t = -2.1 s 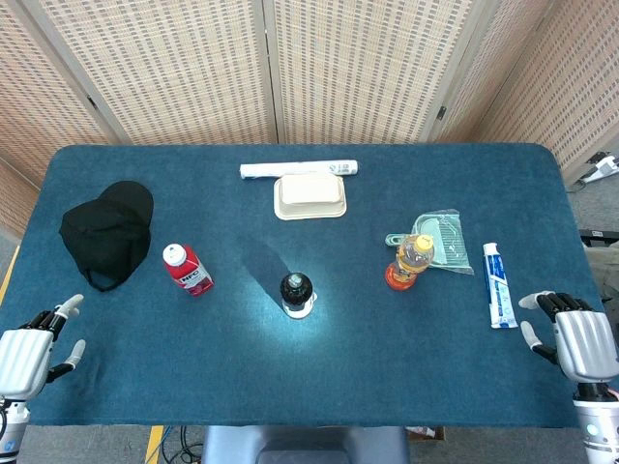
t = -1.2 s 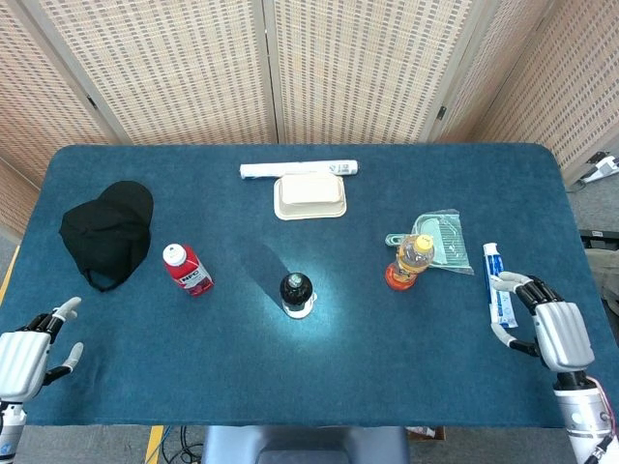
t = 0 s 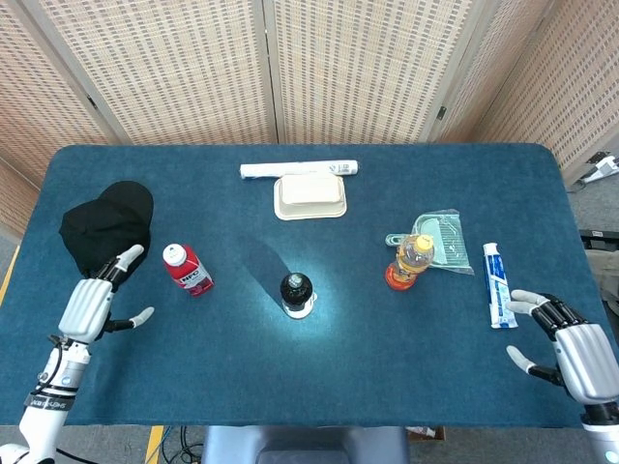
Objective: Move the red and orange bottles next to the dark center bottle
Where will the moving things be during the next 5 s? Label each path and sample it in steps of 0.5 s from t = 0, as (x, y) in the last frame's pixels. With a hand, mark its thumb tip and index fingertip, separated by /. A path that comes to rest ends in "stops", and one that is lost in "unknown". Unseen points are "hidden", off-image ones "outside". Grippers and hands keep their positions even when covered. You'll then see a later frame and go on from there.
red juice bottle with white cap: (189, 270) (189, 270) (189, 270) (189, 269) (190, 268) (189, 269) (190, 271) (197, 286) (209, 296) (222, 295) (233, 296)
left hand: (152, 309)/(141, 247) (168, 305)/(155, 242) (185, 302)/(170, 241) (196, 297)/(179, 239) (199, 294)/(181, 238) (199, 287)/(182, 238) (197, 279)/(184, 242) (206, 298)/(195, 256) (218, 310)/(211, 267) (233, 310)/(225, 266) (242, 310)/(233, 263)

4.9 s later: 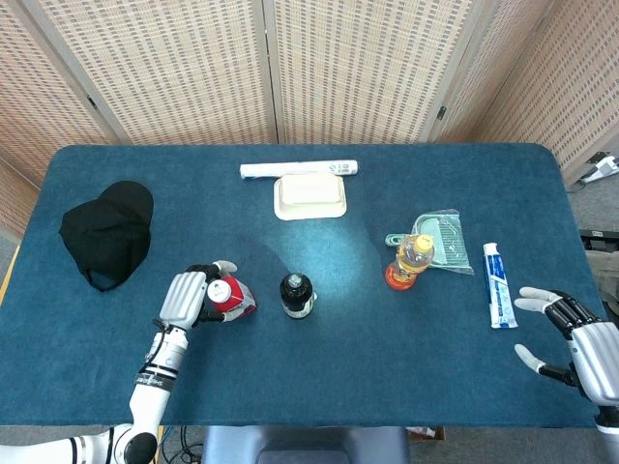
orange drink bottle with yellow cap: (409, 262) (409, 262) (409, 262) (409, 262) (409, 262) (409, 262) (409, 262) (408, 262) (407, 263) (411, 268) (399, 275)
left hand: (242, 311)/(235, 268) (241, 307)/(227, 244) (217, 314)/(202, 246) (149, 345)/(138, 279) (120, 371)/(116, 307) (109, 377)/(101, 311) stops
right hand: (516, 346)/(516, 303) (517, 346)/(516, 302) (515, 345)/(514, 302) (522, 332)/(526, 287) (511, 316)/(527, 255) (479, 292)/(497, 231) (443, 280)/(458, 219) (414, 282)/(423, 223) (397, 285)/(403, 230) (397, 283)/(401, 245) (383, 288)/(384, 259)

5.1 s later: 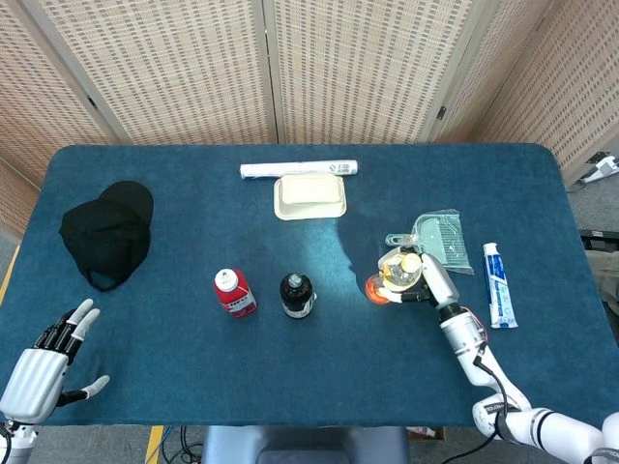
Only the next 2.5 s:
orange drink bottle with yellow cap: (395, 277) (370, 287) (363, 291) stops
right hand: (379, 290)/(379, 262) (357, 303)/(356, 273) (350, 305)/(348, 276) (351, 311)/(347, 280) (364, 315)/(358, 250) (425, 315)/(423, 257)

